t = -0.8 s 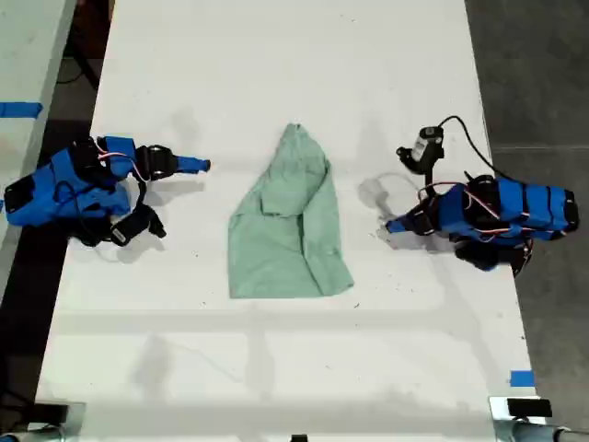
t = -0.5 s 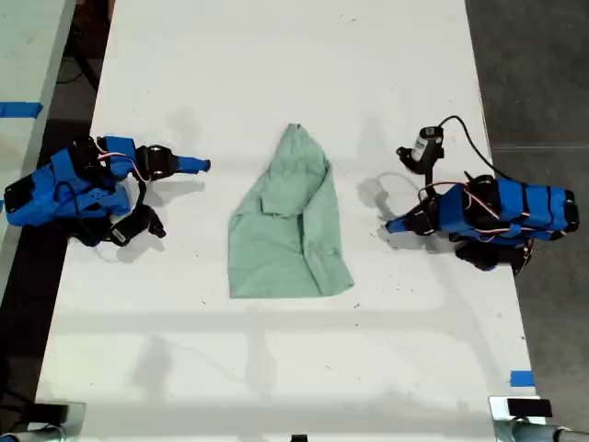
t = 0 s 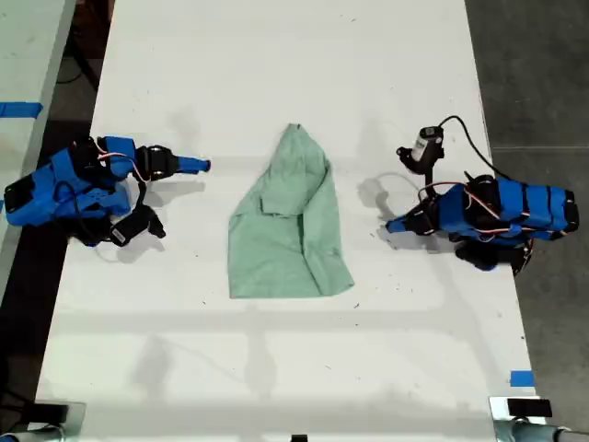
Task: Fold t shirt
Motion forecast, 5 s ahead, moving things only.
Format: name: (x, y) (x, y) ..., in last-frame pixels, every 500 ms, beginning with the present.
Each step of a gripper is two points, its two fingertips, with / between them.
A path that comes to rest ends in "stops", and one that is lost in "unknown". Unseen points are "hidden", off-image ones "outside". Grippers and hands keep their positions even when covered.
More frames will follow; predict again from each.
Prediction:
robot's left gripper: (203, 170)/(208, 169) (203, 171)/(207, 169) (211, 205)/(211, 205) (242, 254)/(253, 253) (237, 265)/(243, 264) (232, 245)/(233, 245) (290, 245)/(296, 247) (252, 192)/(253, 191) (203, 183)/(203, 183) (199, 162)/(200, 160) (196, 156)/(197, 154)

